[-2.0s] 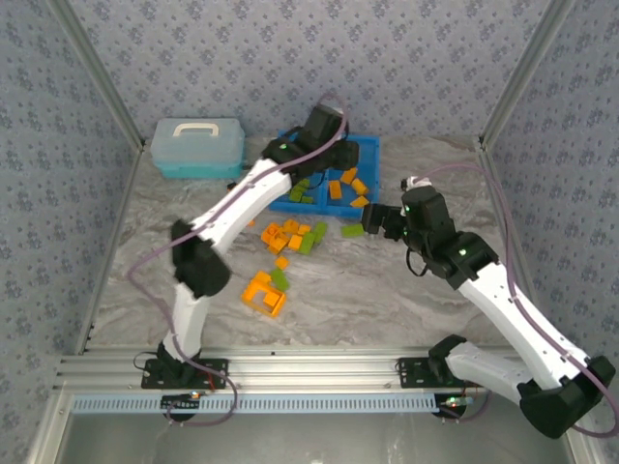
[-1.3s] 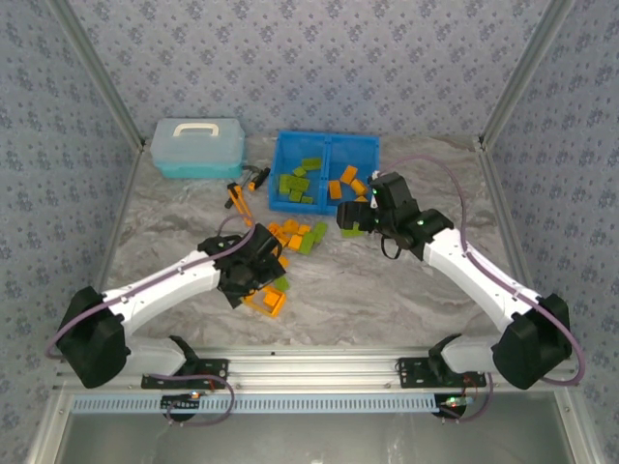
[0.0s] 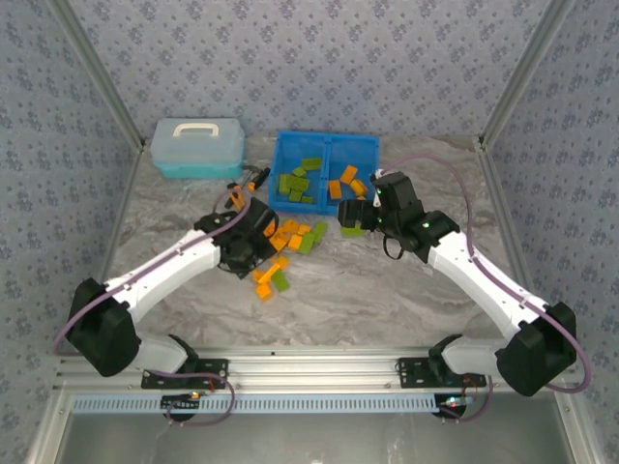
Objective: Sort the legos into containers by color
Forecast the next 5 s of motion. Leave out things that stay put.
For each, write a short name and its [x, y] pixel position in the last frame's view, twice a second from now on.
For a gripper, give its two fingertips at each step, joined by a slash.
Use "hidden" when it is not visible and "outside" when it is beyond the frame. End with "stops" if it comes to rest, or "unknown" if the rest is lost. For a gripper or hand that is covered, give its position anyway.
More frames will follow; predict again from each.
orange U-shaped lego frame: [263, 269] [288, 174] [293, 168] [294, 167] [293, 169] [293, 169] [292, 169] [291, 168] [292, 168] [292, 169] hidden
robot's left gripper: [249, 268]/[265, 255] [274, 170]/[293, 165] [281, 150]/[309, 147] [280, 137]/[309, 135] [235, 166]/[267, 159] [173, 198]/[207, 183] [179, 208]/[212, 193] [239, 181]/[266, 173] [289, 154]/[303, 153] [293, 163]/[302, 164] [299, 167]/[300, 167]
robot's right gripper: [345, 209]/[379, 211] [352, 207]/[387, 209] [360, 207]/[396, 209] [357, 209]/[393, 210] [302, 170]/[325, 166] [288, 156]/[299, 156] [283, 157]/[293, 158] [286, 129]/[300, 129] [355, 167]/[375, 168] [361, 182]/[384, 183] [361, 185]/[384, 185]

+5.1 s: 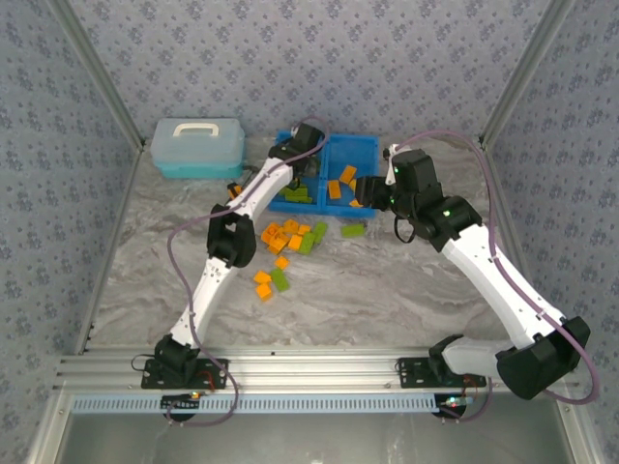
green rectangular lego brick: [352, 230] [352, 230] [352, 230] hidden hidden hidden hidden hidden hidden [309, 180] [309, 180]
robot's left gripper: [300, 167]/[300, 167] [309, 128]/[310, 128] [349, 173]/[357, 173] [342, 142]/[360, 142] [265, 192]/[295, 193] [250, 207]/[285, 208] [245, 207]/[280, 208] [213, 218]/[250, 213] [233, 242]/[267, 241] [259, 228]/[282, 232] [267, 229]/[277, 230]
robot's right gripper: [361, 185]/[384, 185] [366, 187]/[392, 189] [384, 196]/[411, 200] [378, 217]/[404, 222] [343, 239]/[374, 237] [337, 235]/[363, 230] [336, 229]/[354, 226] [286, 150]/[305, 147] [282, 154]/[308, 148] [308, 175]/[338, 168] [333, 197]/[364, 191]

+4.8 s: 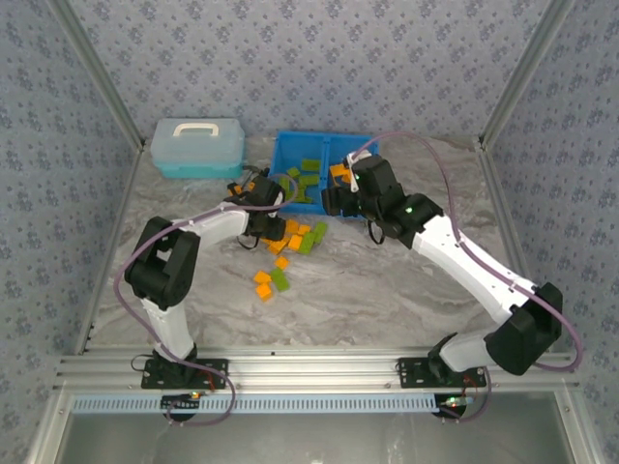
large orange lego block: [271, 234] hidden hidden [349, 180] [344, 178] stops
orange square lego brick: [264, 291] [264, 291] [264, 291] [264, 291] [264, 291] [264, 291] [264, 290] [277, 271] [311, 228] [344, 184] [350, 174]
robot's left gripper: [265, 229]/[278, 232] [273, 210]/[283, 211] [340, 156]/[350, 156] [346, 151]/[367, 156] [285, 179]/[310, 185] [246, 273]/[274, 269] [255, 292]/[269, 288] [266, 250]/[277, 247] [319, 171]/[330, 170] [343, 155]/[362, 156] [301, 166]/[324, 167]
robot's right gripper: [329, 194]/[360, 188] [336, 192]/[371, 188] [364, 201]/[402, 204] [375, 205]/[413, 210] [373, 203]/[411, 208] [360, 205]/[396, 208] [361, 204]/[397, 208] [361, 204]/[397, 208] [364, 206]/[400, 210] stops

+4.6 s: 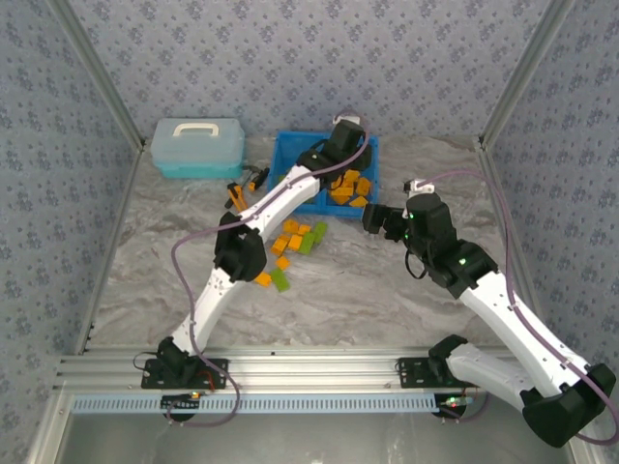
orange square lego brick: [263, 279] [263, 279] [263, 279] [263, 279] hidden hidden hidden hidden hidden [344, 168] [344, 168]
green rectangular lego brick: [280, 279] [280, 279] [280, 279] [280, 279] [286, 278] [318, 279] [337, 280] [337, 280] [337, 280] [337, 280] hidden
robot's left gripper: [345, 151]/[364, 151] [285, 182]/[308, 183] [246, 276]/[269, 270] [248, 280]/[266, 272] [248, 283]/[266, 274] [252, 284]/[262, 279] [260, 265]/[263, 264] [335, 164]/[339, 163] [336, 162]/[354, 162] [256, 182]/[293, 184] [241, 223]/[276, 225]
robot's right gripper: [371, 208]/[407, 212] [365, 210]/[401, 213] [355, 209]/[390, 211] [356, 208]/[392, 211] [357, 208]/[392, 211] [358, 208]/[394, 211] [358, 209]/[394, 211] [362, 206]/[398, 210] [368, 218]/[405, 221] [324, 279]/[359, 275] [321, 280]/[349, 279]

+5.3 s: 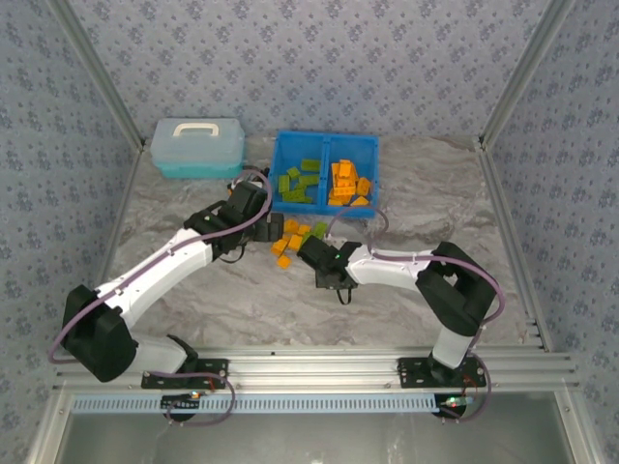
orange square lego brick: [295, 242] [295, 242] [295, 242] [295, 242] [295, 242] [293, 242] [278, 233] stops
long orange lego brick: [280, 245] [280, 245] [280, 245] [280, 245] [279, 245] [279, 245] [244, 249] stops
small orange lego brick: [290, 226] [290, 226] [290, 226] [290, 226] [290, 226] [288, 226] [270, 218] stops
robot's left gripper: [238, 221]/[274, 223] [222, 215]/[259, 213] [209, 224]/[247, 219] [207, 226]/[244, 219] [220, 233]/[256, 230] [219, 235]/[255, 231] [218, 234]/[253, 231] stops
robot's right gripper: [326, 277]/[343, 277] [298, 207]/[316, 208] [286, 166]/[308, 166] [298, 182]/[325, 182] [302, 235]/[327, 238] [299, 241]/[312, 243] [299, 240]/[304, 241] [284, 182]/[289, 182] [288, 166]/[303, 165] [299, 194]/[321, 194] [294, 232]/[326, 235]

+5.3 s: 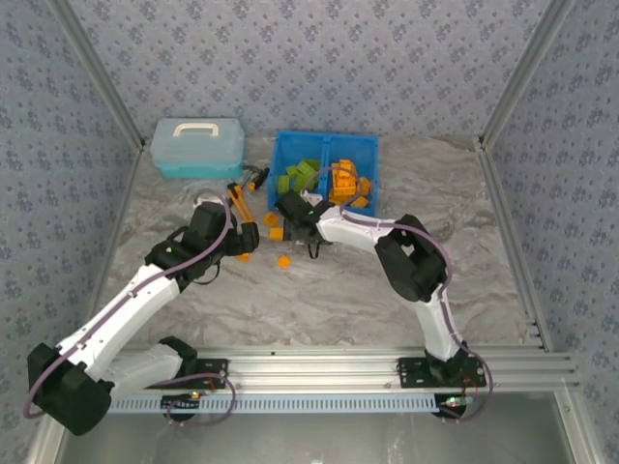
orange square lego brick: [278, 233] [278, 233] [278, 233] [278, 233] [278, 233] hidden hidden hidden hidden hidden [363, 171]
robot's left gripper: [214, 236]/[249, 231] [212, 237]/[248, 232] [211, 237]/[248, 232] [217, 239]/[252, 235] [232, 245]/[265, 242] [261, 233]/[290, 233] [272, 234]/[286, 234] [292, 207]/[305, 208] [342, 161]/[355, 163] [348, 157]/[372, 163] [256, 175]/[287, 176]
robot's right gripper: [295, 231]/[322, 233] [305, 232]/[318, 233] [305, 231]/[316, 232] [294, 168]/[304, 169] [288, 149]/[307, 151] [316, 162]/[353, 164] [327, 171]/[366, 173] [334, 175]/[372, 178] [366, 190]/[405, 198] [389, 198]/[427, 209] [378, 198]/[415, 208]

